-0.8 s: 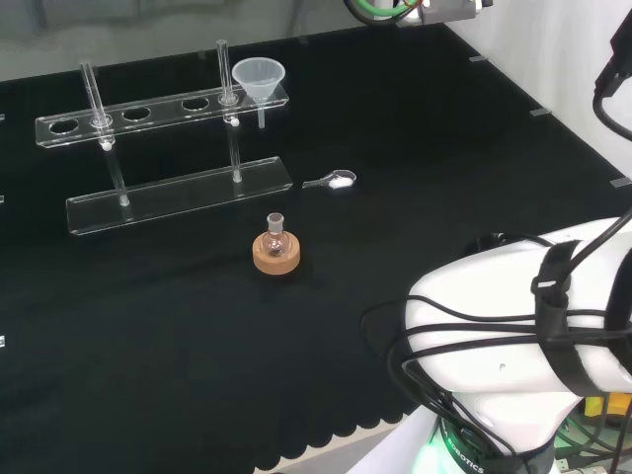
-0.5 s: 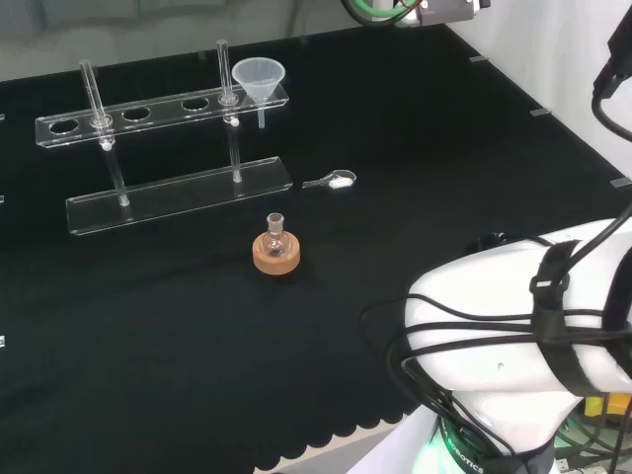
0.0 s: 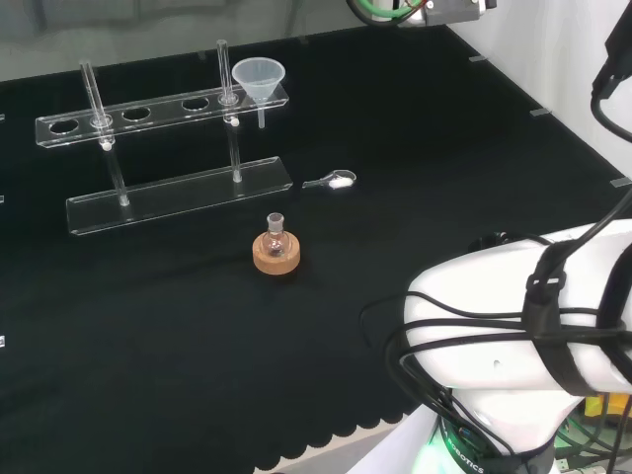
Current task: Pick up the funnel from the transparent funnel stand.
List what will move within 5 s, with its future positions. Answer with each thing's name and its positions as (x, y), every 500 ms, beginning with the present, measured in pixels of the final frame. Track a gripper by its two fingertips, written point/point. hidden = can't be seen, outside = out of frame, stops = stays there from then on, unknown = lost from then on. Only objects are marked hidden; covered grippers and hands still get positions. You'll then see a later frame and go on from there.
robot gripper: outside outside outside (299, 3)/(354, 4) (283, 23)/(338, 15) (257, 49)/(312, 30) (242, 68)/(293, 40) (238, 80)/(283, 47) (238, 87)/(278, 50) (241, 91)/(275, 52) (245, 91)/(276, 53)

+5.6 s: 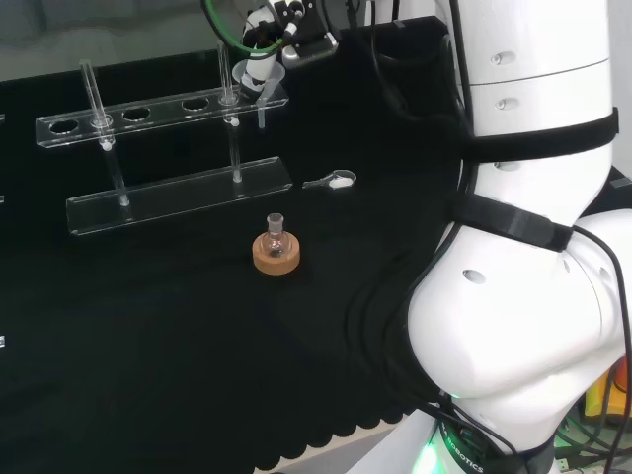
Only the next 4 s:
translucent plastic funnel: (260, 84) (259, 85) (259, 86) (258, 86) (258, 86) (262, 87) (267, 66) (266, 32) (269, 24)
robot gripper: (249, 92)/(278, 54) (254, 96)/(276, 58) (260, 100)/(275, 62) (259, 98)/(272, 62) (256, 99)/(267, 66) (256, 104)/(265, 75) (261, 95)/(269, 66) (261, 68)/(268, 39) (265, 62)/(272, 33)

